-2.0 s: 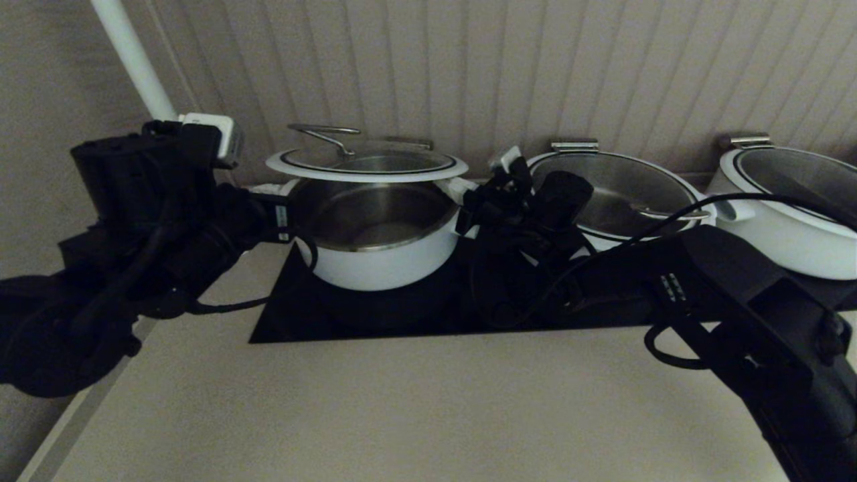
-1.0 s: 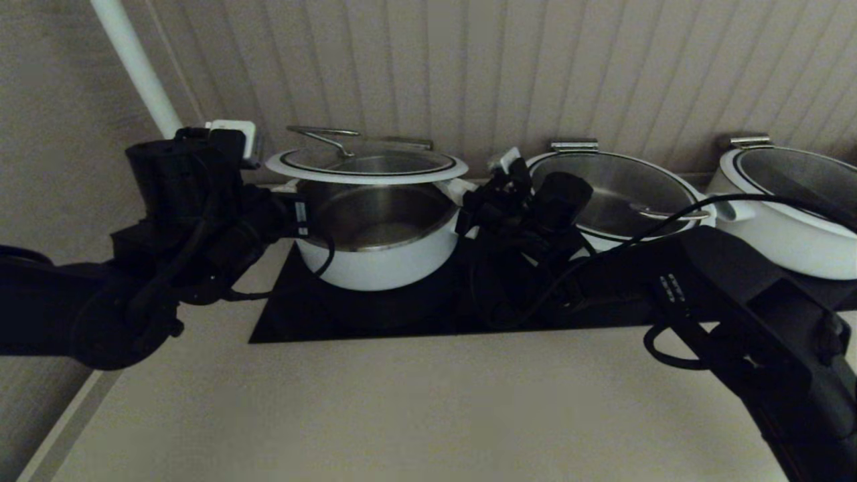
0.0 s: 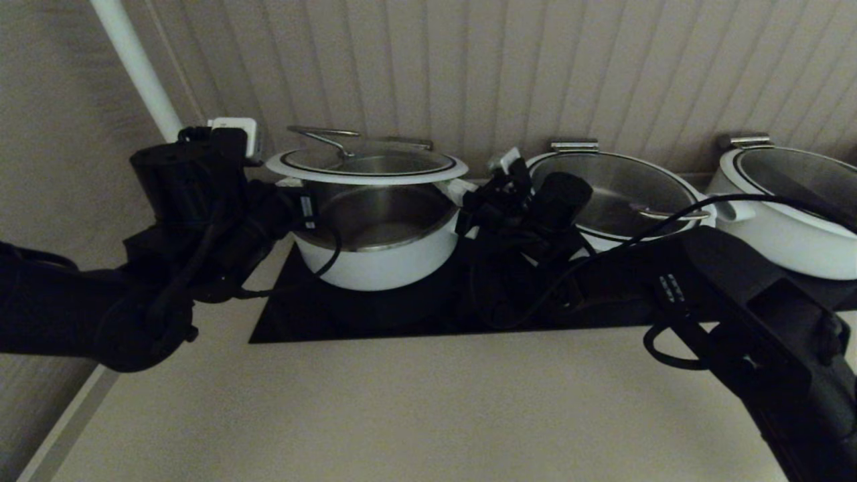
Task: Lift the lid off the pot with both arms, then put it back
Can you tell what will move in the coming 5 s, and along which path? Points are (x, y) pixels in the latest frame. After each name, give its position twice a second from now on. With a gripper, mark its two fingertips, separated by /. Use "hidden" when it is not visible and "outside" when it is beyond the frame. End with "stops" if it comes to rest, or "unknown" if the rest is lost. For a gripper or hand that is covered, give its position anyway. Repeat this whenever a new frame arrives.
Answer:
robot's left gripper: (299, 181)/(301, 181) (306, 170)/(308, 170) (308, 165)/(310, 165) (310, 166)/(312, 166) (312, 161)/(315, 161) (319, 156)/(321, 156) stops
robot's right gripper: (434, 171)/(436, 170) (435, 167)/(436, 166) (435, 165)/(437, 164) (440, 182)/(442, 181) (454, 202)/(455, 201) (473, 206)/(475, 204) (524, 197)/(525, 196) (586, 190)/(588, 189) (626, 193)/(629, 191) (684, 221)/(687, 220) (744, 339)/(747, 338)

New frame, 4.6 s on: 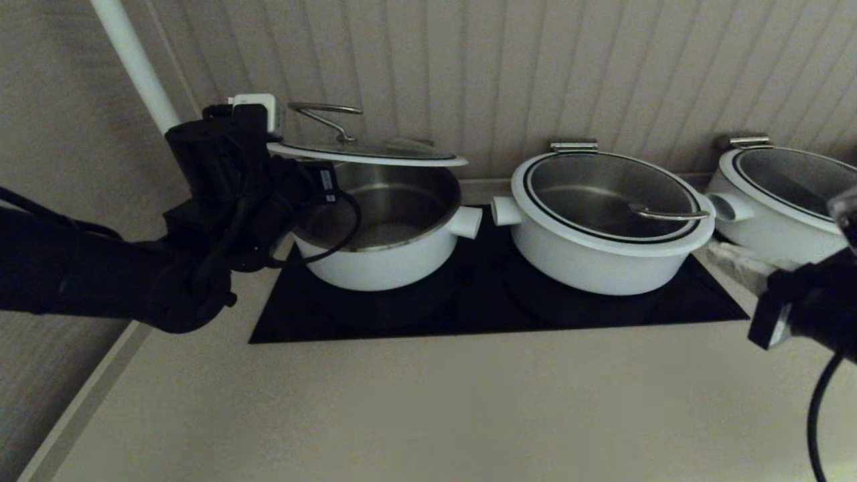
robot's right gripper: (700, 242)/(703, 241) (747, 365)/(750, 363) outside outside outside outside outside outside outside outside outside

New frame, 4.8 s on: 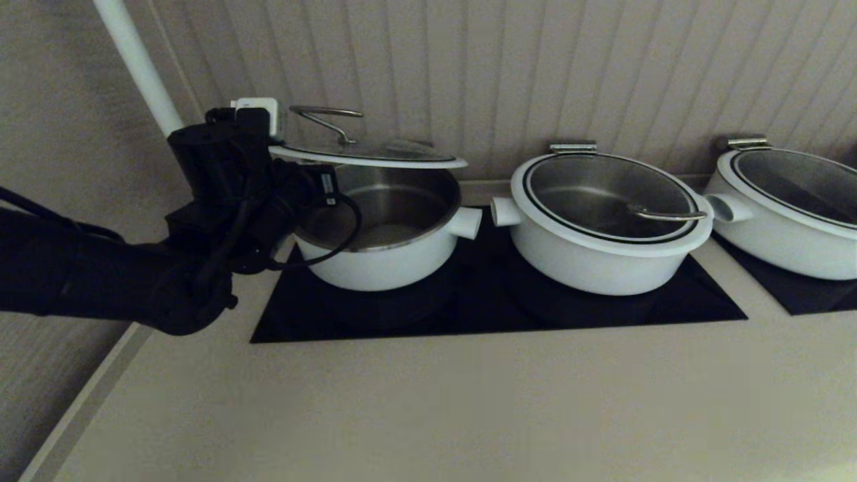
glass pot lid with white rim and metal handle: (367, 150) (367, 148) (368, 138) (369, 127) (370, 117) (371, 107) (372, 99) stops
robot's left gripper: (317, 158)/(319, 158) (317, 154)/(319, 154) (312, 135)/(315, 135) (310, 113)/(313, 112) (315, 91)/(317, 91) (318, 76)/(321, 76) (320, 58)/(322, 58) (323, 48)/(325, 47) (324, 41)/(326, 40) (325, 42)/(327, 42) (323, 64)/(326, 63)

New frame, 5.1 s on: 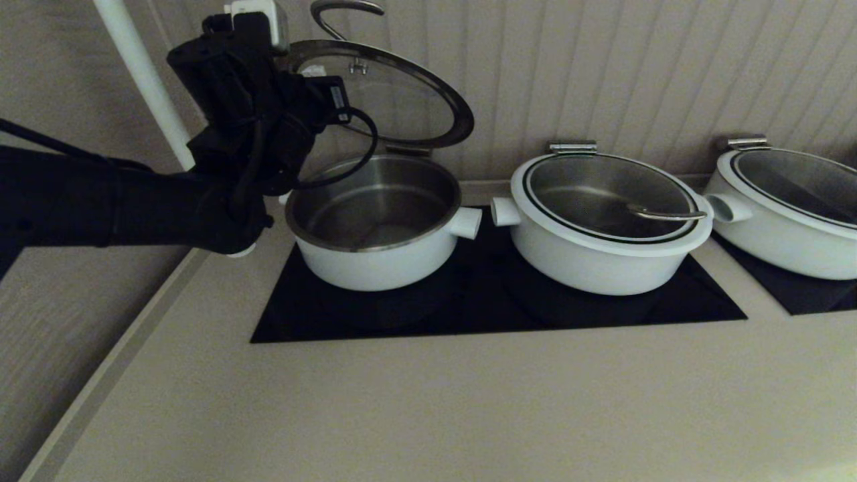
robot's left gripper: (321, 68)/(323, 68) (309, 80)/(311, 80) (300, 93)/(303, 93) (289, 114)/(291, 114) (275, 126)/(278, 126) (254, 139)/(257, 140) (232, 162)/(235, 162) (224, 208)/(227, 208) (222, 231)/(225, 232) (222, 248)/(225, 249) (237, 193)/(240, 194)

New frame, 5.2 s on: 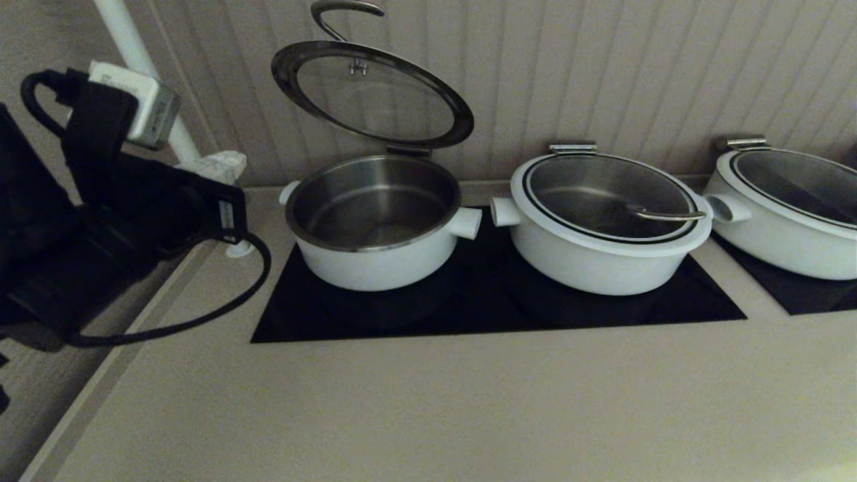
robot's left gripper: (241, 157)/(244, 158) (270, 85)/(273, 86) (262, 23)/(265, 24) outside outside outside (311, 13)/(313, 14) (312, 21)/(314, 22) (311, 29)/(313, 30) (307, 28)/(309, 29) (302, 9)/(304, 10)

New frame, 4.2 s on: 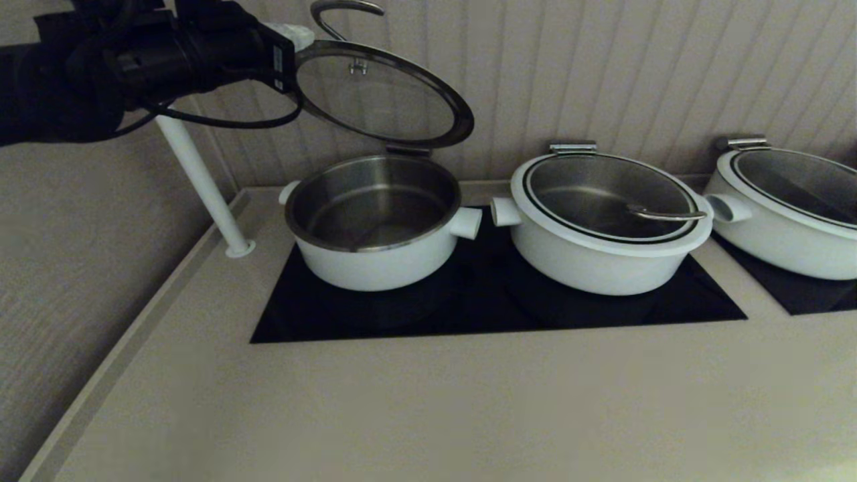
glass pot lid with white rim and metal handle: (372, 94) (372, 94) (372, 95) (372, 95) (372, 97) (372, 100) (371, 106) (370, 111) (370, 120) (369, 127) (368, 132)
robot's left gripper: (310, 30)/(312, 31) (302, 17)/(304, 19) (308, 18)/(310, 19) (312, 30)/(314, 31) (311, 34)/(313, 35) (306, 32)/(308, 33) (301, 50)/(303, 50) (302, 61)/(304, 62) (302, 79)/(304, 80) (300, 90)/(302, 91) (299, 108)/(301, 109)

